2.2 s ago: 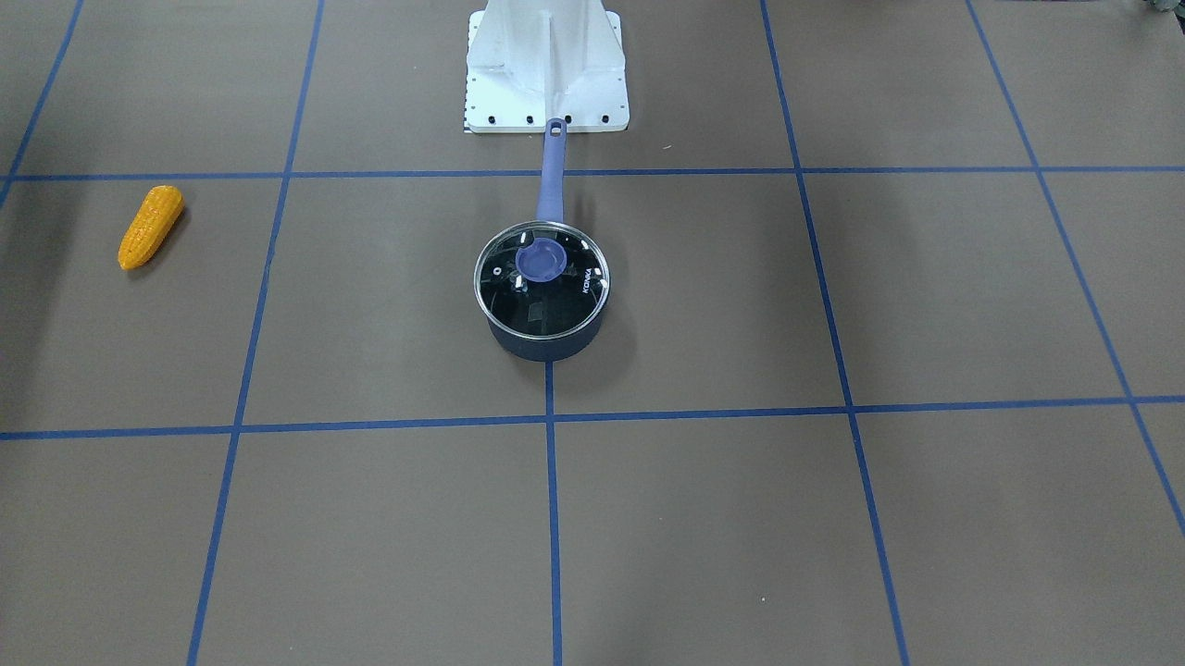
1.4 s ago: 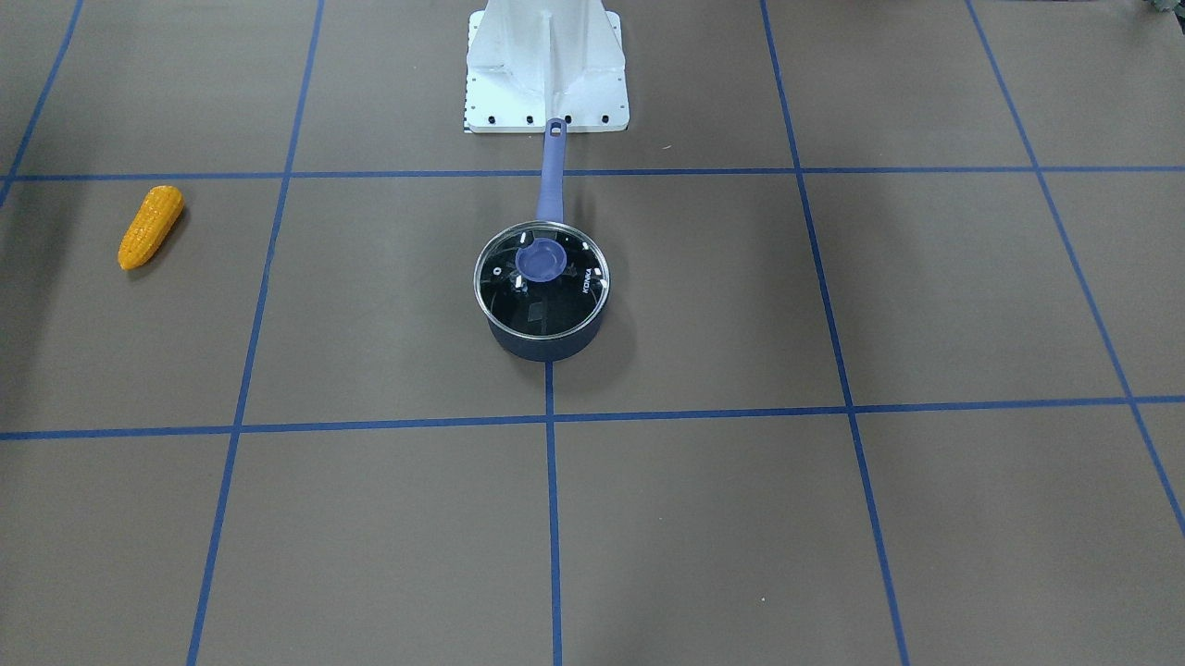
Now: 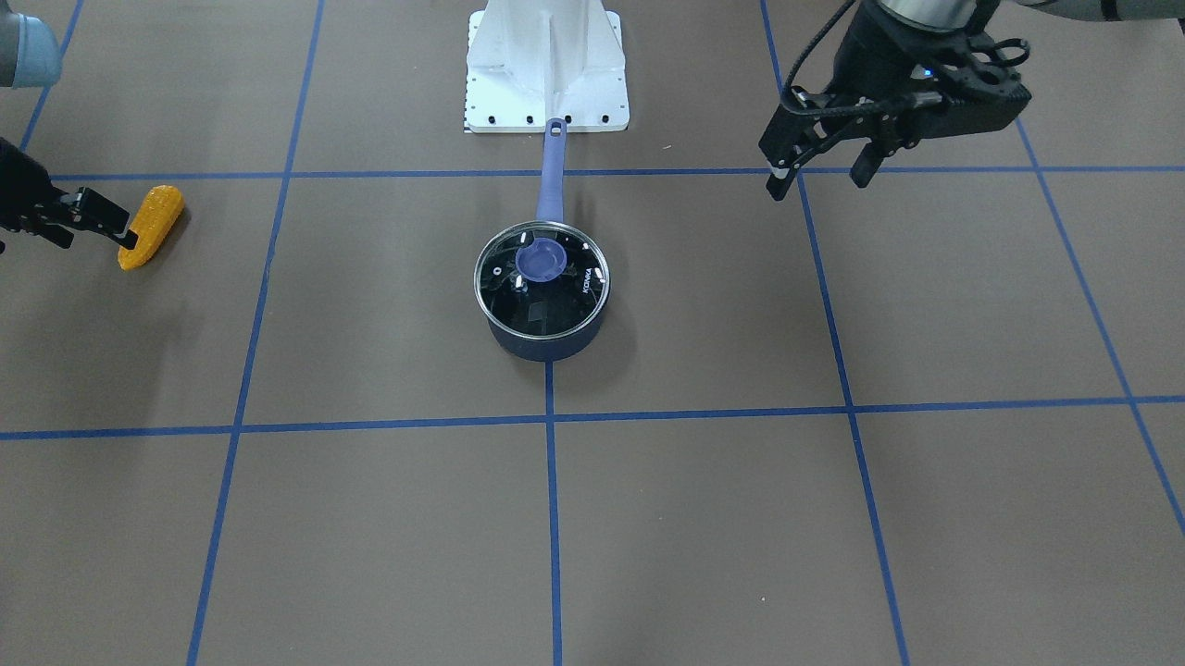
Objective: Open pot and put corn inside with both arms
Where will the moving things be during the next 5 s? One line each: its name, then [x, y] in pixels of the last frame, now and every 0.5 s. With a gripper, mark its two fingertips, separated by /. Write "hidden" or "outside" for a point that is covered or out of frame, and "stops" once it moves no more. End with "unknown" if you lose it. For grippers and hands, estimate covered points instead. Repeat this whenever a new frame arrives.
robot's left gripper: [854, 185]/[777, 196] [746, 209]/[669, 227] [695, 228]/[619, 249] [671, 256]/[596, 280] [620, 269]/[547, 290] [594, 272]/[522, 291] stops
robot's right gripper: [135, 246]/[74, 245] [171, 238]/[113, 234] [175, 234]/[116, 229] [189, 233]/[130, 228] [190, 234]/[143, 230] [185, 235]/[144, 231] [165, 237]/[130, 233] [168, 244]/[123, 239] [175, 251]/[124, 245] [173, 253]/[146, 250] [166, 248]/[140, 245]

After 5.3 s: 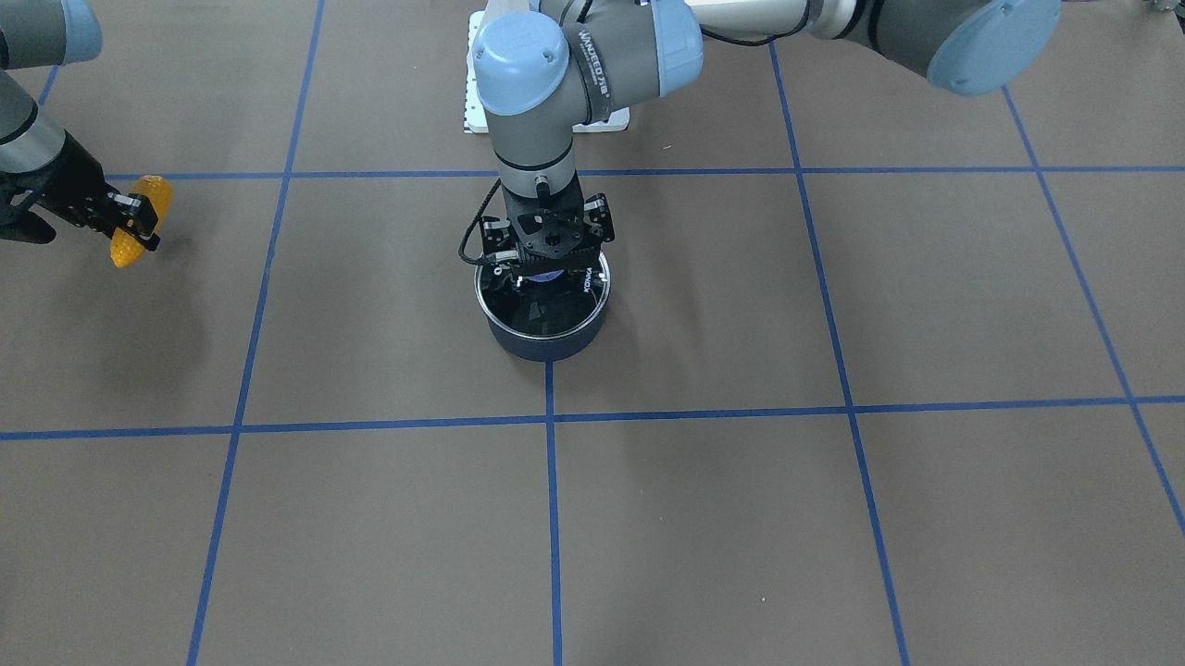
yellow corn cob: [141, 220] [140, 221] [140, 223] [153, 237] [180, 247] [267, 240] [388, 225] [461, 237] [517, 260] [545, 276] [553, 287]
glass lid with blue knob: [541, 278] [541, 278] [541, 277] [541, 272] [563, 271] [679, 283] [813, 306] [891, 320] [949, 330] [972, 337] [968, 341]
robot's left gripper: [588, 265]/[521, 278] [583, 262]/[517, 274] [576, 262]/[518, 273] [567, 259]/[519, 267] [583, 250]/[532, 254] [710, 265]/[658, 263] [856, 294]/[804, 287] [947, 300]/[897, 288] [1005, 314]/[957, 300] [1015, 333]/[968, 318] [1013, 331]/[968, 316]
robot's right gripper: [157, 247]/[130, 243] [154, 247]/[128, 243] [154, 247]/[128, 244] [154, 251]/[127, 247] [192, 282]/[163, 276] [281, 279]/[249, 270] [403, 255]/[373, 245] [487, 267]/[457, 257] [540, 297]/[511, 287] [553, 308]/[525, 299] [554, 306]/[526, 297]

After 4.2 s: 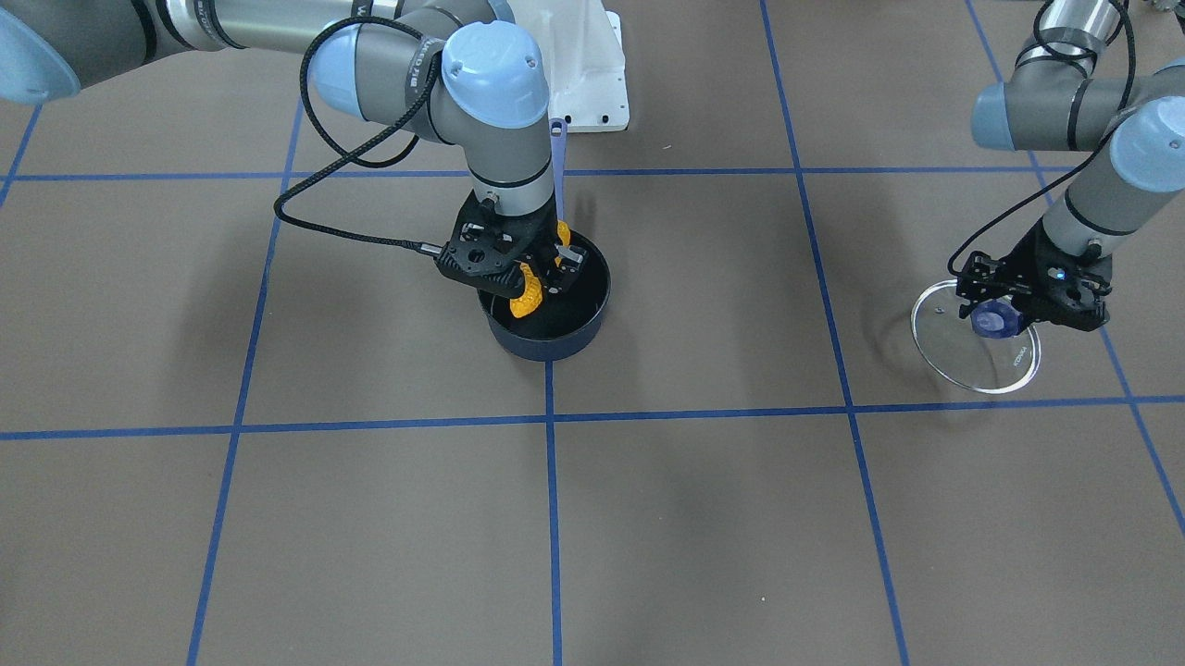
yellow corn cob: [541, 270] [549, 281] [557, 291] [565, 302] stops
robot's left gripper: [1015, 328]/[967, 314] [1014, 331]/[967, 316] [1014, 331]/[967, 316] [1023, 332]/[957, 311] [1059, 329]/[992, 307] outside/[1109, 306] outside outside outside outside outside
robot's right gripper: [548, 301]/[519, 291] [555, 306]/[527, 298] [553, 308]/[524, 299] [566, 316]/[503, 298] [482, 351]/[407, 340] [235, 406]/[141, 413] outside outside outside outside outside

